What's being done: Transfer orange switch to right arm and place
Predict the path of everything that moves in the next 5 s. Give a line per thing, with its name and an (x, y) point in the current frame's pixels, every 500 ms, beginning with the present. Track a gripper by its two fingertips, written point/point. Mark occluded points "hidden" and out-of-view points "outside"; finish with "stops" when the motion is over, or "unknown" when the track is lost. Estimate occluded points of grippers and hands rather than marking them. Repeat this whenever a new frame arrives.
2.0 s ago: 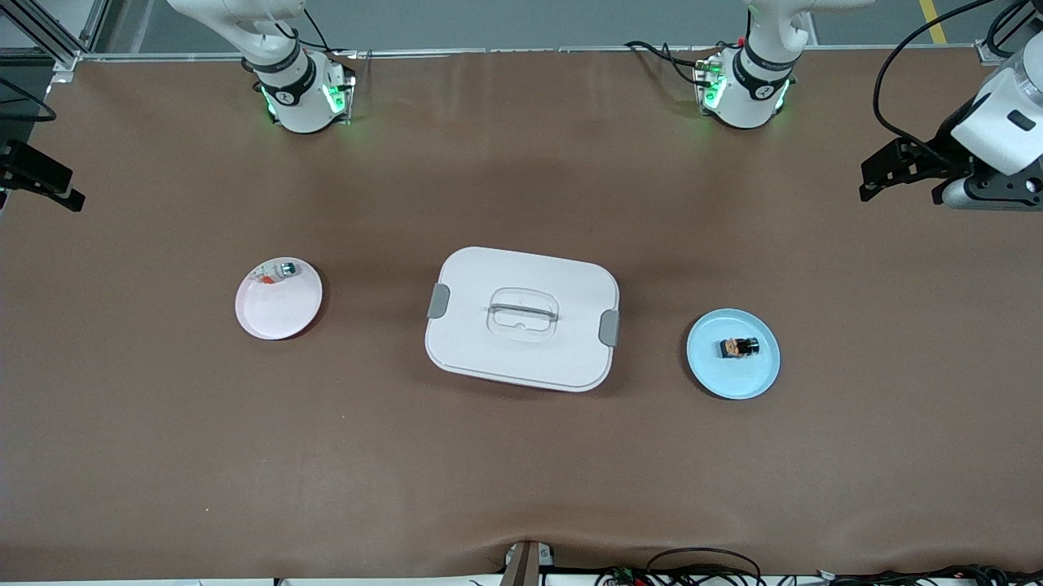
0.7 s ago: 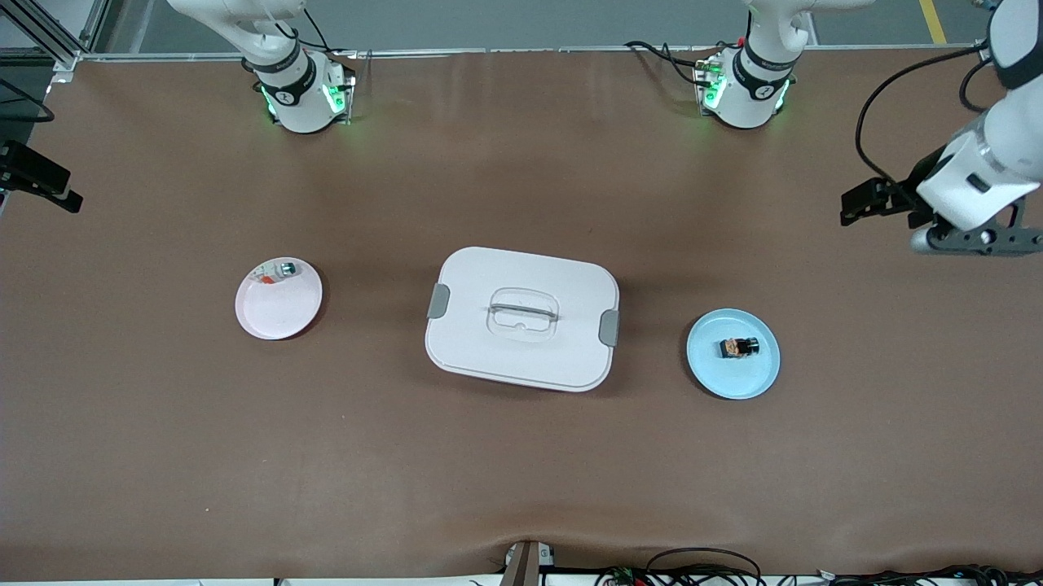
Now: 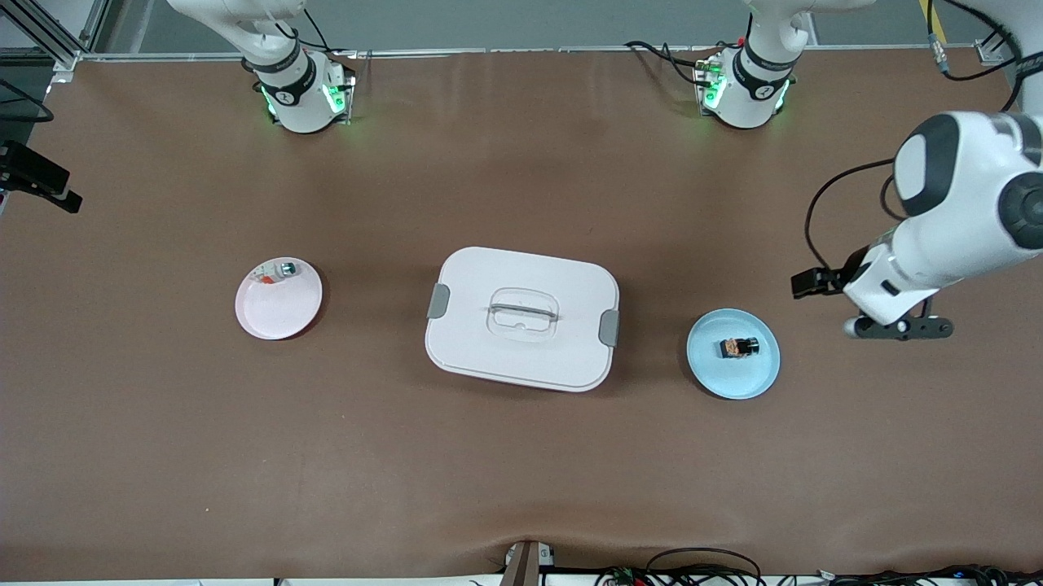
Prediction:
orange and black switch: (740, 347) (740, 347) (740, 347) (740, 347) (740, 347) (740, 347) (740, 347) (739, 347) (735, 348) (740, 343) (757, 316)
robot's left gripper: (797, 293)/(851, 294) (763, 327)/(813, 327) (737, 348)/(785, 347) (726, 343)/(770, 343) (721, 339)/(765, 339) (719, 343)/(762, 343) (718, 347)/(760, 347) (719, 350)/(755, 347) (719, 353)/(750, 348) (732, 348)/(766, 343) (751, 322)/(787, 315)

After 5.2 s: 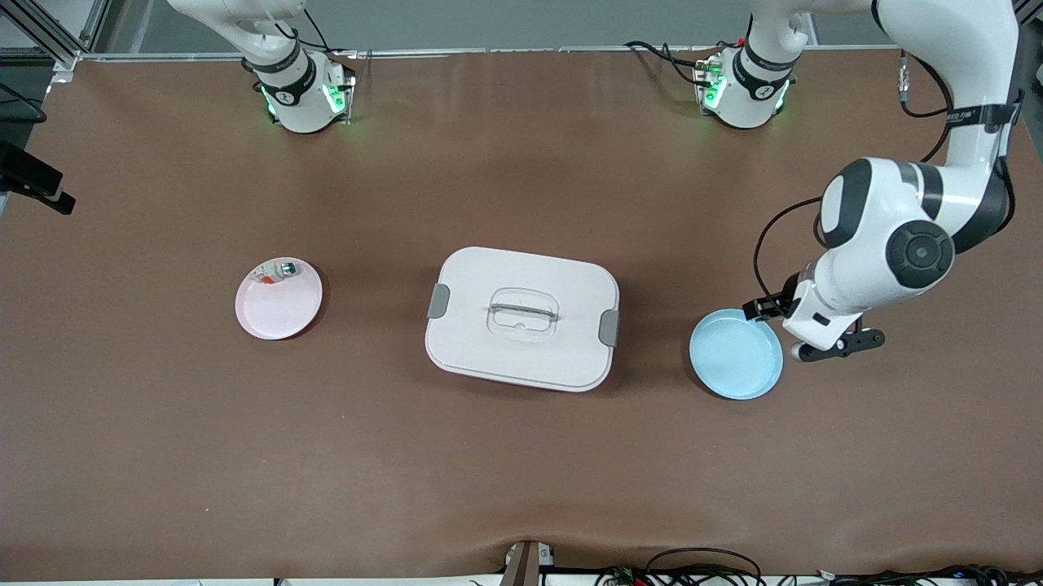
orange and black switch: (763, 308) (750, 265) (719, 224) (637, 193) (556, 177) (498, 189) (451, 189) (434, 182) stops
robot's left gripper: (752, 313)/(788, 304) (748, 265)/(784, 257) (707, 232)/(739, 216) (619, 210)/(647, 185) (544, 198)/(561, 163) (485, 214)/(493, 174) (435, 209)/(441, 171) (427, 204)/(434, 166) stops
robot's right gripper: outside/(68, 207) outside/(63, 208) outside/(62, 209) outside/(63, 206) (55, 203)/(110, 199) (161, 187)/(198, 171) (297, 189)/(331, 172) (366, 180)/(404, 162) (392, 182)/(432, 166) (405, 188)/(445, 175) (418, 190)/(458, 177)

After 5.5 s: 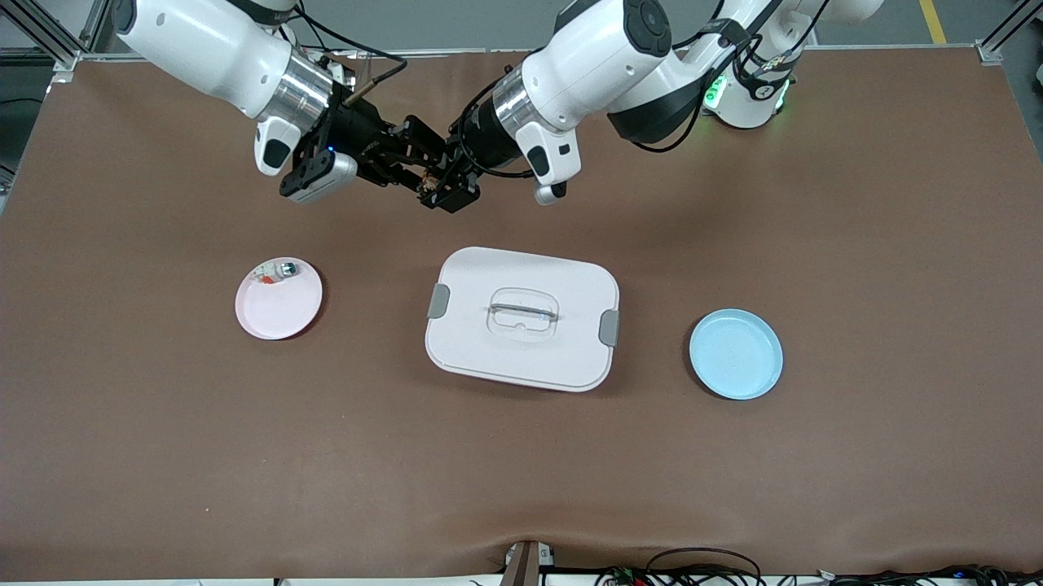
orange and black switch: (432, 181) (432, 181) (432, 181) (432, 181) (431, 186) (419, 203) (351, 232) (285, 256) (250, 270) (248, 285) (257, 294)
robot's left gripper: (425, 202)/(432, 165) (425, 202)/(432, 165) (424, 201)/(431, 164) (424, 201)/(432, 164) (428, 209)/(438, 160) (433, 213)/(443, 164) (462, 218)/(470, 171) (487, 203)/(516, 173) (549, 205)/(595, 190) (684, 197)/(738, 193) (807, 220)/(869, 213)
robot's right gripper: (427, 189)/(458, 176) (429, 195)/(459, 181) (440, 196)/(456, 189) (440, 196)/(456, 189) (441, 200)/(457, 193) (429, 219)/(446, 208) (379, 242)/(394, 228) (284, 267)/(296, 250) (246, 279)/(255, 261) (251, 292)/(257, 275) (256, 299)/(262, 284)

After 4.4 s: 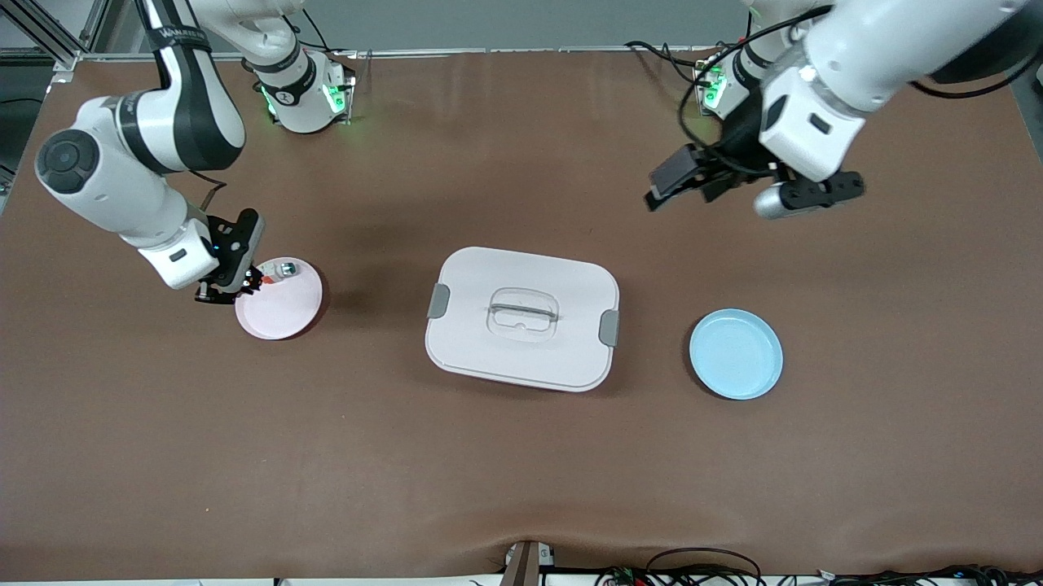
orange and black switch: (246, 283) (254, 292) (267, 297) (274, 301) stops
robot's left gripper: (650, 204)/(702, 196) (784, 209)/(845, 205) (847, 241)/(908, 237) (858, 250)/(920, 249) (860, 252)/(922, 250) (855, 251)/(918, 249) (859, 251)/(923, 249) (872, 235)/(939, 235) (872, 216)/(936, 214) (884, 212)/(952, 210) (882, 222)/(951, 221)
robot's right gripper: (247, 293)/(254, 276) (257, 296)/(263, 280) (268, 305)/(273, 290) (276, 308)/(280, 294) (281, 310)/(285, 296) (284, 311)/(287, 297) (281, 315)/(286, 295) (268, 326)/(280, 288) (254, 324)/(265, 283) (220, 311)/(238, 268) (170, 278)/(203, 237)

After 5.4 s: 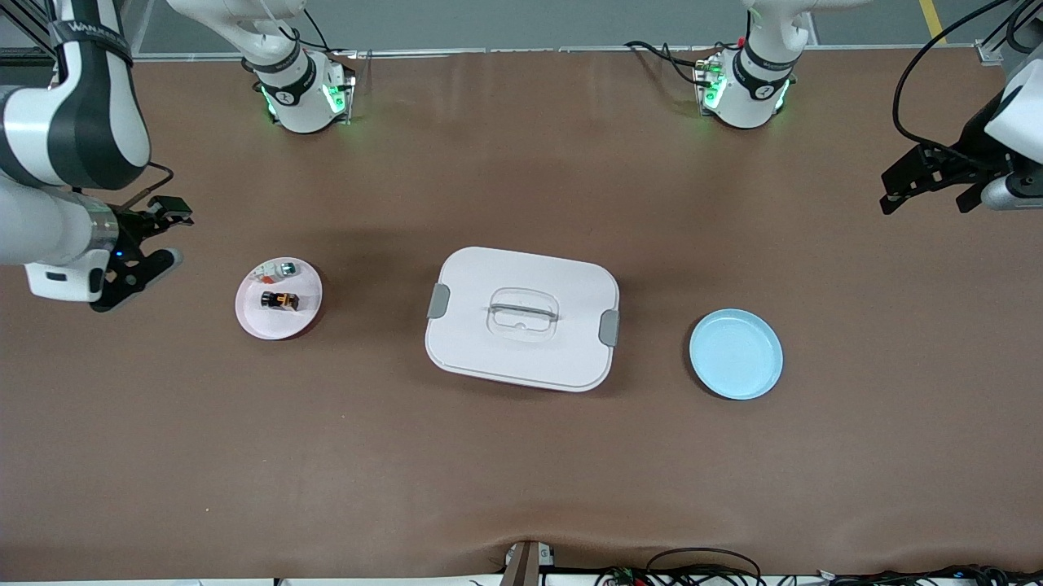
robot's right gripper: (141, 253)/(186, 220) (122, 246)/(177, 224) (89, 233)/(154, 230) (31, 226)/(103, 231) (52, 223)/(117, 224) (32, 213)/(98, 215) (28, 205)/(95, 207) (20, 199)/(90, 200) (12, 198)/(82, 199) stops

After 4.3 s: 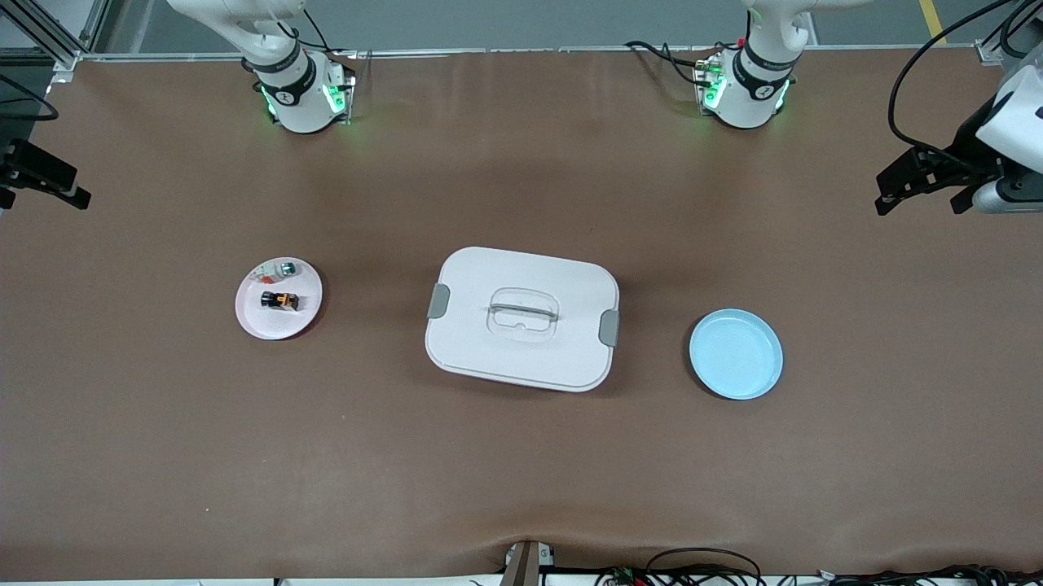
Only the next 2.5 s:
robot's right gripper: (14, 202)/(84, 202) (11, 195)/(81, 196) (13, 195)/(82, 197) (11, 190)/(81, 191) (14, 178)/(83, 181) unknown

